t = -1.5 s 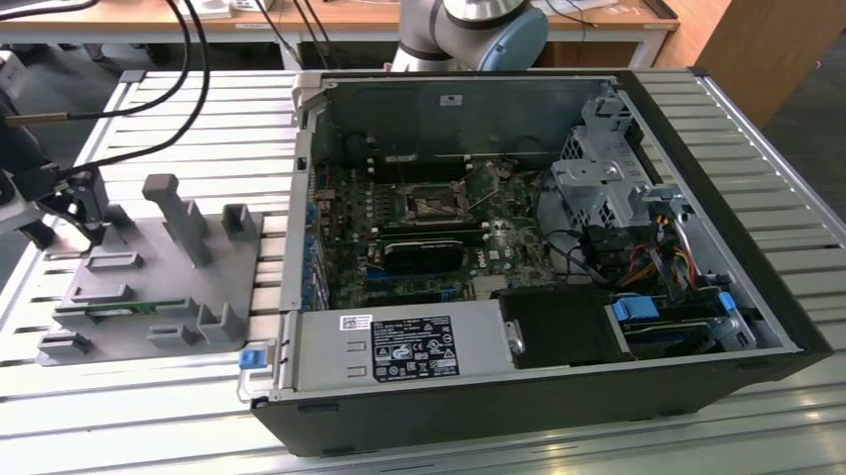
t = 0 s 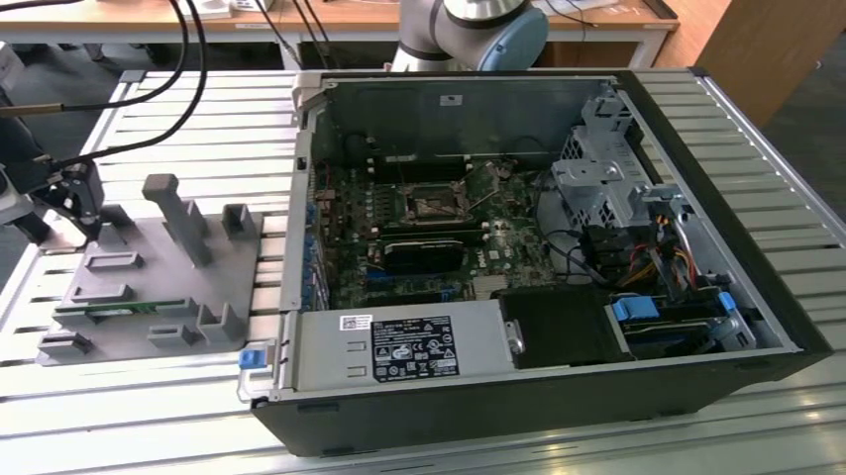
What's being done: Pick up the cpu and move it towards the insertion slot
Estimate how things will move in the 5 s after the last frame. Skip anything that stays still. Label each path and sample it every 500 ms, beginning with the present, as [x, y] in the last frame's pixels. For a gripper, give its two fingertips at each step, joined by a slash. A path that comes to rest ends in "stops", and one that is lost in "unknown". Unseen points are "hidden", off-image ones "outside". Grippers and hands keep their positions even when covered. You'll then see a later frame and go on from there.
square metal CPU chip: [62, 235] [61, 234] [60, 232] [58, 230] [56, 229] [54, 228] [53, 225] [52, 223] [50, 221] stops
black two-finger gripper: [38, 240]/[94, 236] [37, 239]/[92, 235] [35, 238]/[90, 234] [33, 236]/[89, 232] [31, 234]/[87, 230] [30, 232]/[86, 229] [28, 230]/[84, 227] [27, 228]/[82, 224] [25, 226]/[81, 222] stops

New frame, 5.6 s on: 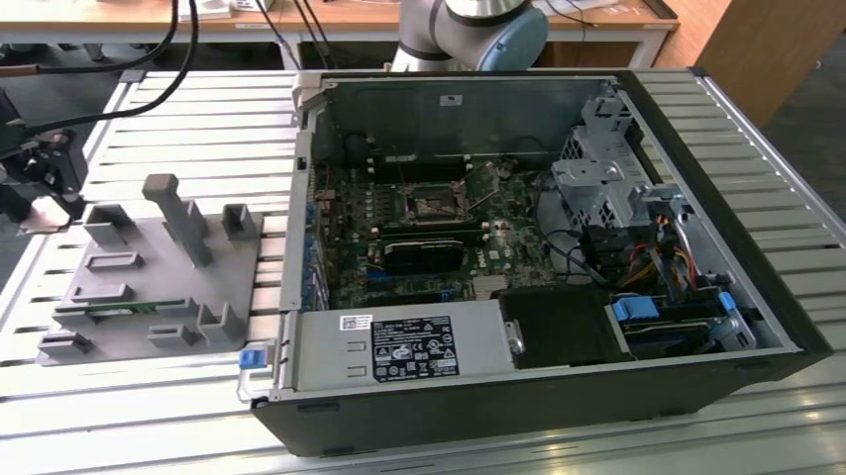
square metal CPU chip: [44, 214] [41, 212] [38, 208] [34, 204] [31, 200] [27, 196] [24, 192] [19, 187] [14, 183] [8, 175] [2, 168]
black two-finger gripper: [19, 219]/[75, 215] [16, 217]/[74, 212] [13, 213]/[72, 208] [9, 209]/[69, 205] [6, 205]/[65, 201] [2, 201]/[63, 197] [0, 197]/[59, 194] [0, 192]/[55, 189] [0, 187]/[51, 182] [0, 181]/[46, 175] [0, 173]/[40, 168]

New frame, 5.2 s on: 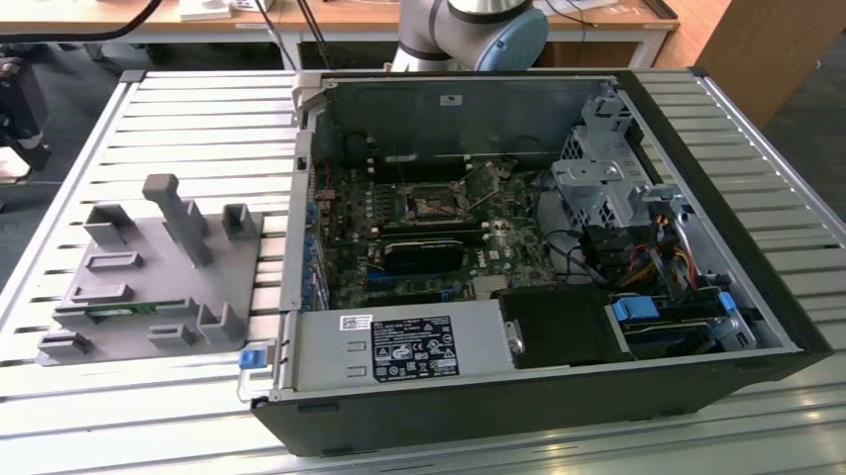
square metal CPU chip: [0, 165] [0, 157] [0, 150] [0, 144] [1, 142] [4, 142] [11, 142] [18, 141] [27, 139] [44, 138] [61, 137]
black two-finger gripper: [0, 170]/[37, 165] [0, 163]/[32, 158] [0, 156]/[27, 151] [0, 149]/[22, 144] [0, 148]/[30, 142] [0, 148]/[41, 141] [0, 147]/[49, 140] [0, 146]/[56, 139] [2, 144]/[66, 138] [16, 143]/[81, 137] [33, 142]/[97, 137]

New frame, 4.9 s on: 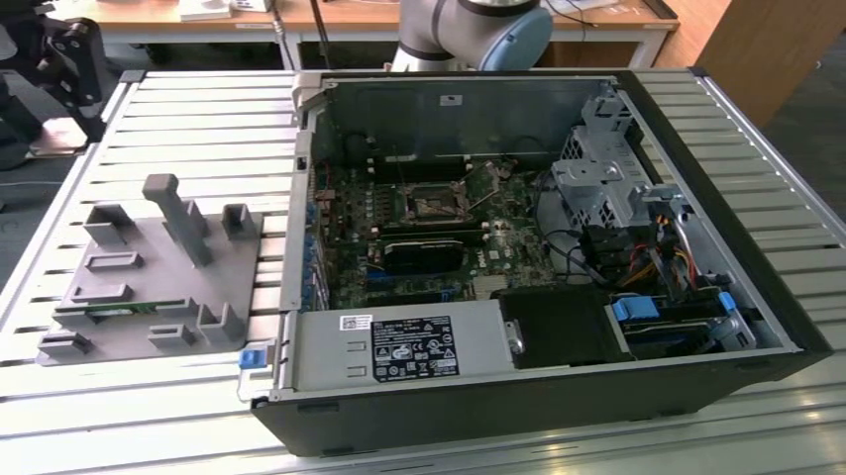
square metal CPU chip: [58, 137] [70, 136] [82, 136] [94, 135] [106, 135] [118, 135] [129, 135] [138, 135] [148, 135] [157, 135] [165, 135]
black two-finger gripper: [30, 142]/[95, 137] [42, 142]/[106, 136] [54, 141]/[117, 136] [66, 141]/[129, 136] [78, 140]/[140, 136] [90, 140]/[151, 136] [101, 140]/[162, 136] [111, 140]/[171, 135] [121, 140]/[181, 135] [129, 140]/[189, 135] [137, 139]/[196, 135]

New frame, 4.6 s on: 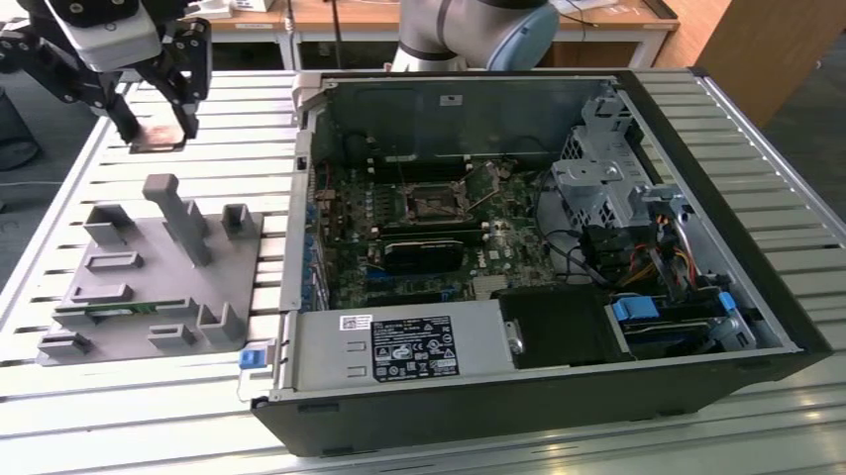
square metal CPU chip: [159, 135] [166, 135] [174, 133] [181, 133] [188, 133] [194, 132] [199, 132] [204, 132] [208, 132] [212, 132] [216, 131]
black two-finger gripper: [131, 140]/[190, 135] [138, 139]/[198, 135] [147, 139]/[206, 135] [153, 139]/[213, 135] [159, 139]/[219, 135] [165, 139]/[225, 135] [171, 139]/[231, 135] [176, 139]/[236, 135] [180, 138]/[240, 134] [183, 137]/[244, 133] [187, 137]/[247, 133]

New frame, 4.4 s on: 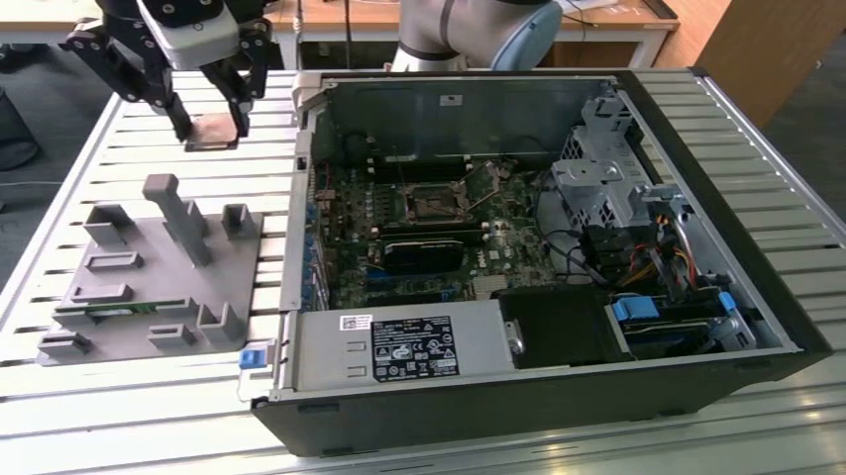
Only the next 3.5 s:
square metal CPU chip: [211, 132] [215, 132] [219, 131] [223, 131] [229, 130] [235, 130] [242, 130] [247, 129]
black two-finger gripper: [182, 137]/[243, 133] [186, 137]/[247, 133] [190, 137]/[250, 133] [194, 137]/[254, 133] [200, 137]/[259, 133] [206, 137]/[266, 133] [213, 136]/[272, 132] [218, 136]/[278, 132]

